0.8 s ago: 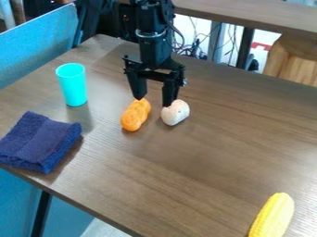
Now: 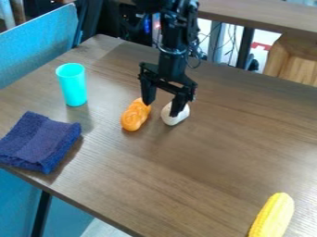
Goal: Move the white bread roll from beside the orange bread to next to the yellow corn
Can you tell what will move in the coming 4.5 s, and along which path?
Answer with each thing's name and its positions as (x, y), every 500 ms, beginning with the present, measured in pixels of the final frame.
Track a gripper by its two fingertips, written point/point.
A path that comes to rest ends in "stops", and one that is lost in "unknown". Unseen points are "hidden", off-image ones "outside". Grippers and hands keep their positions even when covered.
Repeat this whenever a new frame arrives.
white bread roll: (175, 112) (176, 109) (177, 107) (174, 107) (172, 109) (204, 113) (239, 150) (258, 163) (265, 163) (260, 161)
black robot gripper: (147, 105)/(173, 117) (155, 112)/(180, 123) (159, 112)/(185, 122) (158, 112)/(182, 121) (159, 118)/(178, 124) (191, 124)/(213, 129) (224, 160)/(249, 168) (244, 174)/(269, 180) (250, 174)/(278, 180) (238, 176)/(272, 186)

